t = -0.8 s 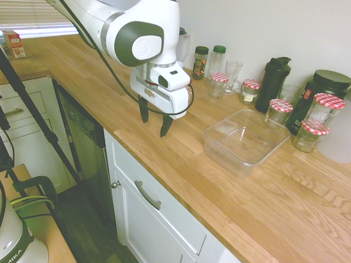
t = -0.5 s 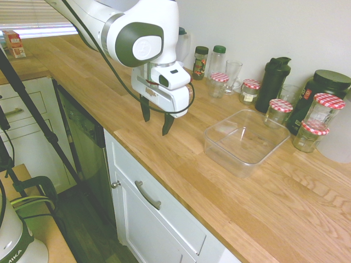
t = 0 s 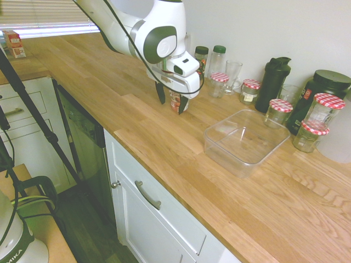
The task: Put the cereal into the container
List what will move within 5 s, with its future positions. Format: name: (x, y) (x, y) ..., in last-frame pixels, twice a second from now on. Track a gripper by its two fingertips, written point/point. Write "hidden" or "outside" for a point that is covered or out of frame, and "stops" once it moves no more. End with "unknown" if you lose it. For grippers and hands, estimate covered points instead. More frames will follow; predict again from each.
cereal cup: (180, 99) (180, 95) (180, 94) (181, 92) (181, 92) (180, 91) (186, 88) (205, 75) (236, 98) (245, 113) (256, 129)
gripper: (180, 112)/(164, 103) (183, 100)/(167, 92) (186, 101)/(171, 94) (188, 99)/(172, 92) (188, 100)/(173, 93) (188, 97)/(174, 91) (194, 96)/(180, 90) (216, 80)/(200, 74) (248, 104)/(230, 95) (254, 123)/(237, 111) (268, 138)/(251, 126)

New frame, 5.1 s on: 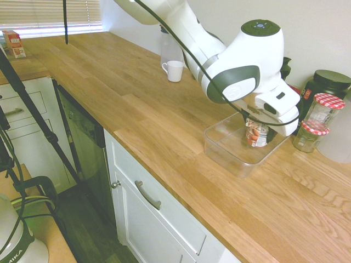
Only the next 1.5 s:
cereal cup: (258, 131) (250, 139) stops
gripper: (267, 140)/(250, 128) (258, 148)/(241, 136) stops

